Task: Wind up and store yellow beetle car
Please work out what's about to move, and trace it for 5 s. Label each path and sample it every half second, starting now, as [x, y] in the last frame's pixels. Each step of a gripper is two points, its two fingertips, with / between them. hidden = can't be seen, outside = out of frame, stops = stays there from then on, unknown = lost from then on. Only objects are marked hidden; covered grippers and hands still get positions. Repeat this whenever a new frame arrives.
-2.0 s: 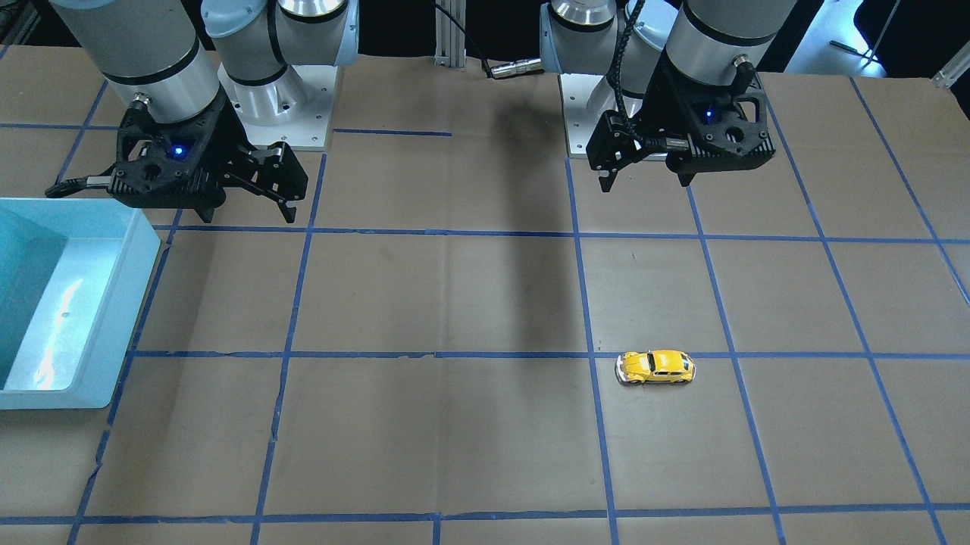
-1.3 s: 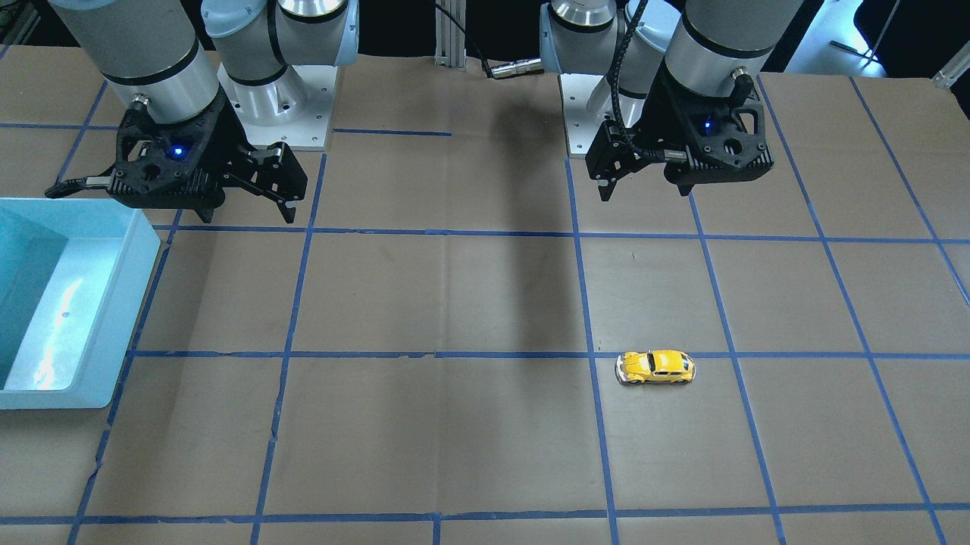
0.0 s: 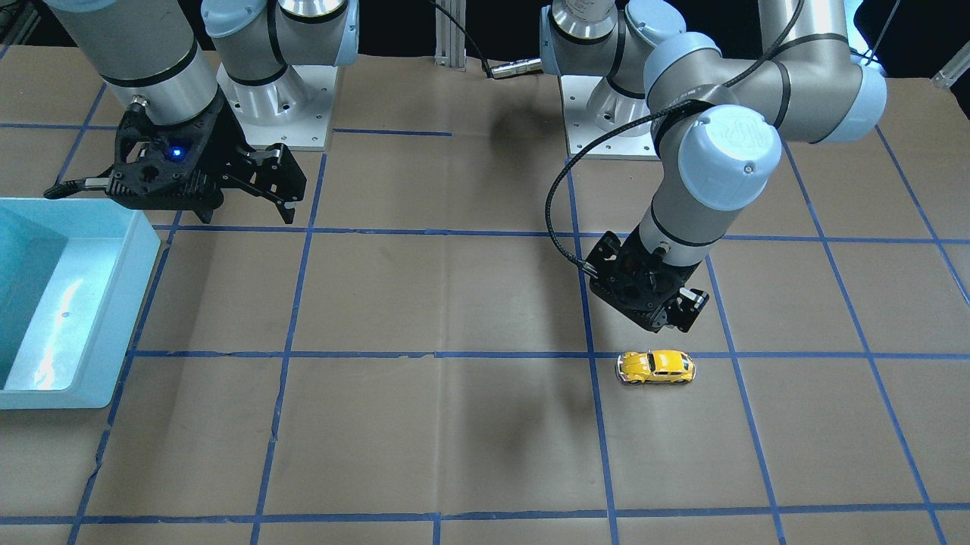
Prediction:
yellow beetle toy car: [655, 366] [655, 366] [655, 366] [655, 366] [653, 368] [652, 369] [645, 375] [628, 372] [610, 368] [593, 365] [599, 365]
robot's left gripper: [654, 326]/[602, 288] [672, 349]/[637, 300] [673, 367]/[654, 313] [670, 391]/[659, 339] [672, 389]/[660, 341] [670, 387]/[660, 352] [661, 386]/[653, 360] [615, 378]/[609, 352] [604, 377]/[601, 351] [605, 379]/[603, 354] [612, 377]/[609, 352]

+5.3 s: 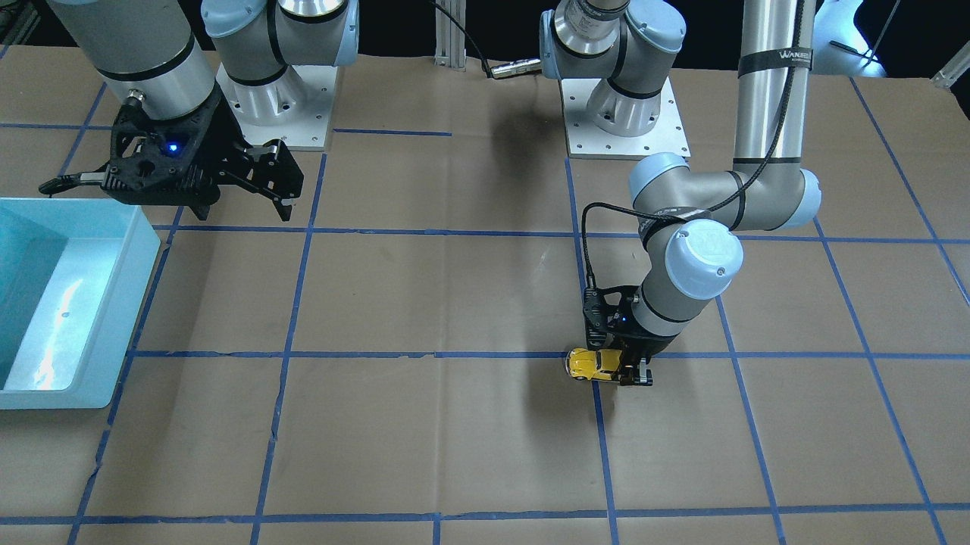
yellow beetle toy car: [603, 365] [614, 366] [626, 366] [640, 365] [653, 363] [660, 363] [666, 362] [667, 362] [667, 362] [600, 364] [527, 366]
robot's left gripper: [615, 377]/[612, 352] [628, 379]/[624, 354] [640, 378]/[635, 353] [650, 377]/[645, 352] [664, 375]/[659, 350] [678, 374]/[672, 349] [680, 374]/[674, 349] [688, 374]/[681, 349] [699, 378]/[688, 343] [706, 384]/[690, 334] [720, 384]/[692, 335]

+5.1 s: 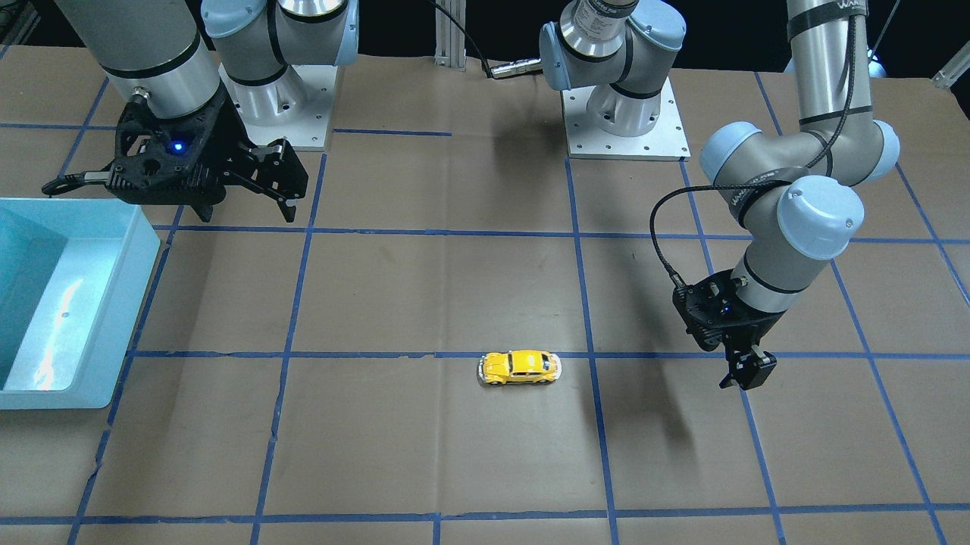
yellow beetle toy car: [518, 366] [393, 372] [271, 377] [168, 383] [164, 384] stops
robot's left gripper: [721, 383]/[691, 334] [725, 364]/[681, 315] [708, 301]/[652, 256] [705, 225]/[637, 193] [698, 198]/[624, 180] [699, 202]/[624, 194] [715, 186]/[638, 187] [723, 161]/[649, 163] [721, 168]/[647, 169] [721, 173]/[648, 175] [721, 177]/[647, 179]
robot's right gripper: [289, 215]/[214, 215] [285, 213]/[209, 213] [282, 209]/[204, 209] [281, 237]/[206, 234] [291, 240]/[219, 249] [279, 241]/[215, 276] [208, 269]/[155, 318] [169, 299]/[134, 351] [148, 329]/[133, 382] [153, 346]/[138, 400] [164, 353]/[147, 407]

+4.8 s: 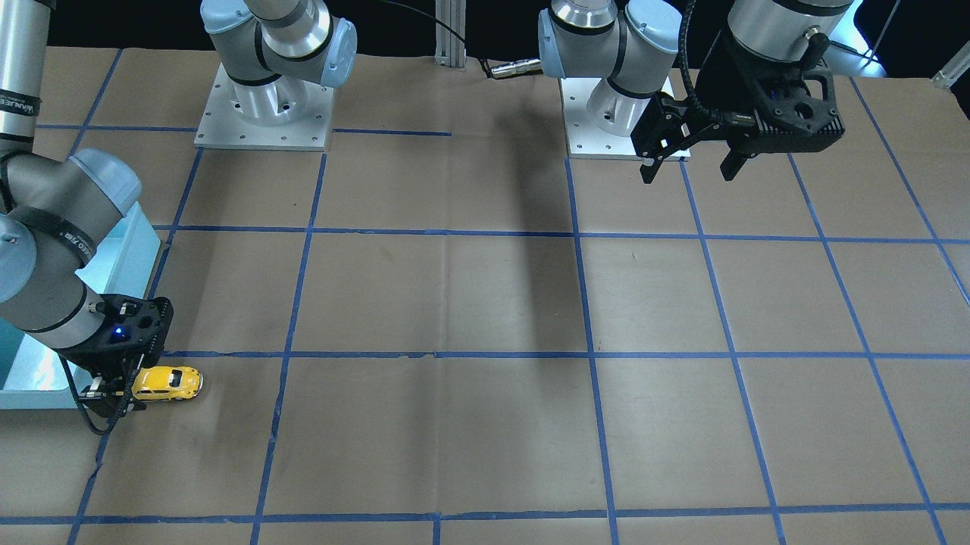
yellow beetle toy car: [158, 385] [159, 384] [160, 383] [146, 370] [124, 351] [68, 325] [10, 300] [33, 288] [44, 291] [52, 302] [53, 315]
robot's right gripper: [160, 351]/[142, 405] [171, 353]/[156, 406] [175, 362]/[164, 397] [188, 369]/[174, 398] [149, 346]/[118, 371] [66, 310]/[26, 329] [28, 293]/outside [50, 294]/[19, 294] [64, 303]/[35, 301] [65, 306]/[36, 304] [57, 316]/[3, 312]

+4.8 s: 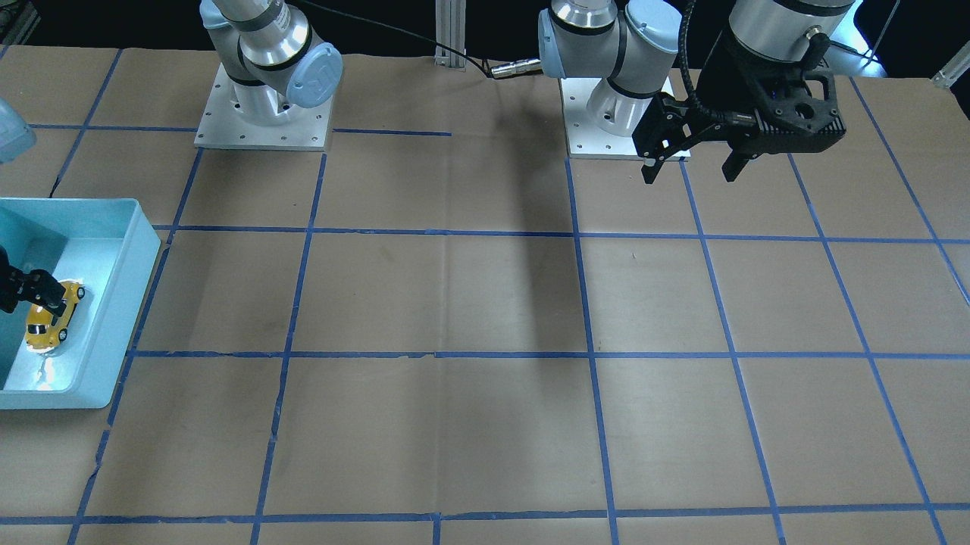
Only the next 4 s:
robot's right gripper: [58, 313]/[22, 310] [42, 321]/outside [30, 328]/outside [67, 307]/outside [223, 246]/[133, 232] [281, 185]/[191, 179] [315, 188]/[233, 186] [328, 183]/[247, 184] [330, 185]/[250, 187]

